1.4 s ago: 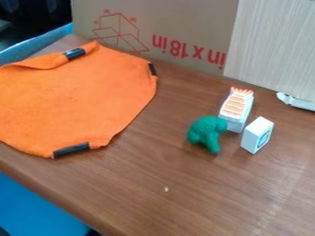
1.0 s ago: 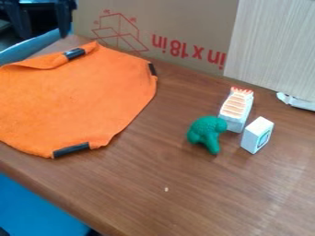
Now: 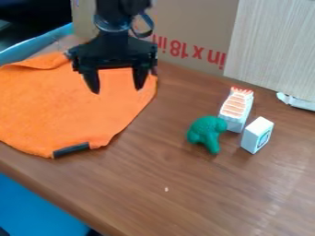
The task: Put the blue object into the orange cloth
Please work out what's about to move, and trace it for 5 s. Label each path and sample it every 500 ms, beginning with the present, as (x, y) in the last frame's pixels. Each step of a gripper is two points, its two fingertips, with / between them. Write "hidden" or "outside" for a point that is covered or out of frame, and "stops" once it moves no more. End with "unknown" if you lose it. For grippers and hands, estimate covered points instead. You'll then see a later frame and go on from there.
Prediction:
green toy broccoli: (207, 133) (207, 133) (207, 133) (207, 133) (207, 133) (209, 132) (213, 130) (213, 128) (207, 125) (201, 122) (181, 99)
black robot gripper: (96, 94)/(138, 90) (127, 105)/(169, 100) (158, 108)/(201, 102) (179, 118)/(222, 112) (191, 130)/(233, 125) (199, 134)/(241, 132) (197, 131)/(239, 132) (193, 132)/(233, 132) (187, 129)/(226, 128) (180, 126)/(220, 125) (159, 103)/(200, 100)

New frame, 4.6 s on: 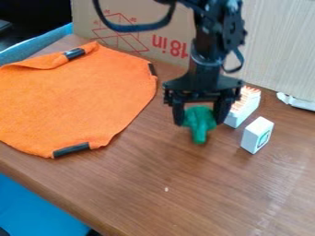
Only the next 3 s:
green toy broccoli: (199, 122) (176, 94) (151, 66) (144, 51) (134, 53) (128, 59) (125, 58)
black robot gripper: (179, 126)/(219, 124) (154, 98)/(194, 94) (131, 71)/(167, 66) (126, 56)/(158, 50) (117, 57)/(149, 51) (111, 64)/(142, 59) (109, 62)/(140, 57)

